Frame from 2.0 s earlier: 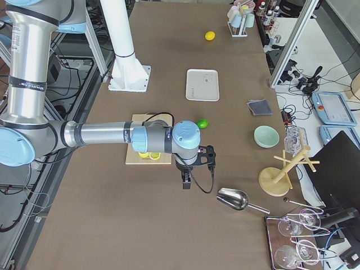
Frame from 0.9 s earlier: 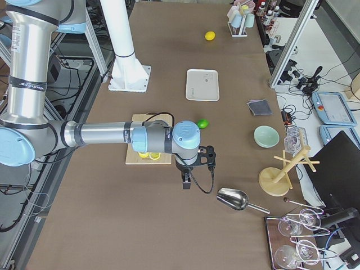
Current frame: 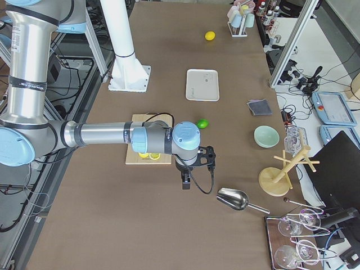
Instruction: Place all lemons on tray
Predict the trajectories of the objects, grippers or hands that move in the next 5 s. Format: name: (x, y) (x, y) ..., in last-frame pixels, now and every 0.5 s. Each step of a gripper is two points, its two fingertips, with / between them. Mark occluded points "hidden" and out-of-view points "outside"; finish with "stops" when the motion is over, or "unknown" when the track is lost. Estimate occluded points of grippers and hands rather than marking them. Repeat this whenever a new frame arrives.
robot's left gripper: outside outside outside outside outside outside (212, 1)/(213, 5) (212, 12)/(213, 16) stops
robot's right gripper: (185, 165)/(186, 185) (186, 164)/(187, 184) (189, 161)/(190, 180) (188, 157)/(189, 177) (186, 155)/(187, 175) (192, 147)/(194, 167) (202, 137)/(204, 156) (207, 127)/(209, 144) (202, 115)/(204, 129) (200, 110)/(205, 122) (201, 117)/(206, 128)

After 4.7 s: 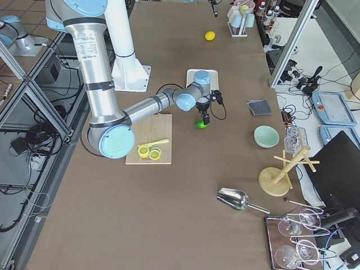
green lemon: (202, 124) (202, 124) (202, 124) (202, 121) (202, 105) (202, 93) (202, 89) (203, 85) stops
robot's left gripper: (212, 14)/(214, 18) (213, 14)/(214, 18) (213, 14)/(215, 18) (213, 14)/(215, 19) (213, 17)/(214, 22) (212, 24)/(213, 29) (209, 30)/(210, 35) (208, 33)/(209, 38) (207, 35)/(208, 40) (209, 36)/(210, 40) (211, 41)/(213, 44)
robot's right gripper: (201, 113)/(205, 124) (201, 120)/(206, 132) (202, 121)/(206, 131) (202, 118)/(205, 125) (203, 99)/(204, 106) (203, 90)/(204, 97) (204, 87)/(205, 93) (204, 81)/(205, 88) (202, 79)/(204, 86) (201, 79)/(202, 85) (199, 79)/(200, 86)

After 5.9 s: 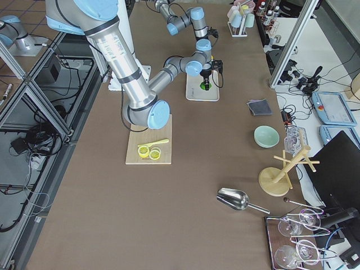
yellow lemon: (208, 57) hidden hidden hidden hidden hidden (202, 74) stops
robot's left gripper: (204, 62)/(207, 66) (202, 68)/(205, 72) (200, 70)/(202, 75) (198, 71)/(201, 76) (198, 69)/(202, 75) (205, 57)/(206, 62) (213, 39)/(214, 44) (217, 27)/(217, 34) (217, 12)/(216, 19) outside/(214, 1) outside
robot's right gripper: (207, 84)/(207, 90) (206, 83)/(206, 89) (204, 84)/(205, 90) (204, 86)/(204, 92) (204, 83)/(205, 92) (210, 77)/(211, 88) (214, 83)/(216, 95) (219, 94)/(220, 106) (221, 110)/(224, 122) (218, 133)/(223, 148) (202, 159)/(205, 177)

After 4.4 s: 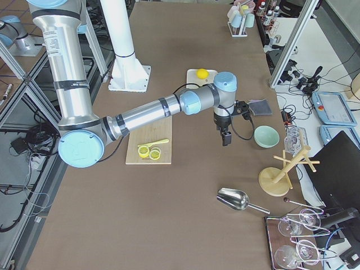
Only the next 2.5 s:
robot's left gripper: outside/(214, 3) outside outside stops
robot's right gripper: (219, 129)/(224, 144) (204, 156)/(208, 174) (196, 171)/(199, 190) (198, 174)/(201, 193) stops

